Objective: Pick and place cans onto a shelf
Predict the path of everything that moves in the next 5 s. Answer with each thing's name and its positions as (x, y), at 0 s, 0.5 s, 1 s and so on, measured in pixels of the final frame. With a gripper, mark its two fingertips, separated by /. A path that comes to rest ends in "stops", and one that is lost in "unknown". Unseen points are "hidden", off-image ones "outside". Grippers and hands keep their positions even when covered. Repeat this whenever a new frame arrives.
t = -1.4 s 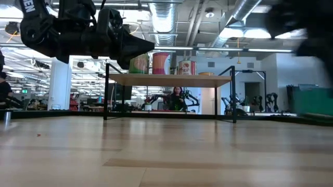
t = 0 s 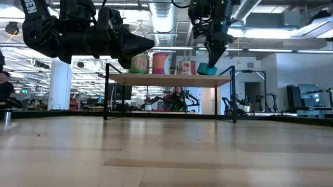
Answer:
robot's left gripper: (154, 44)/(154, 44) (153, 40)/(153, 40) (153, 40)/(153, 40) (153, 40)/(153, 40) (153, 40)/(153, 40) (153, 40)/(153, 40) (152, 46)/(152, 46) (152, 52)/(152, 52) (152, 56)/(152, 56) (134, 43)/(134, 43) (108, 49)/(108, 49)
robot's right gripper: (211, 68)/(211, 68) (213, 70)/(212, 69) (213, 70)/(212, 70) (213, 70)/(212, 70) (213, 70)/(212, 69) (202, 41)/(202, 41) (196, 38)/(196, 38) (209, 47)/(209, 47) (232, 49)/(232, 49) (244, 47)/(244, 47) (247, 49)/(247, 49)

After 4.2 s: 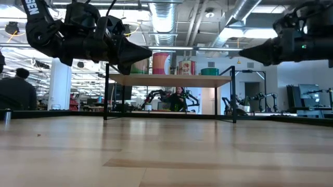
robot's left gripper: (151, 54)/(151, 54) (119, 46)/(119, 46) (104, 48)/(104, 48) (92, 50)/(92, 50) stops
robot's right gripper: (239, 52)/(239, 52) (245, 48)/(245, 49) (247, 53)/(247, 53) (247, 60)/(247, 60) (247, 65)/(248, 65) (251, 79)/(251, 80) stops

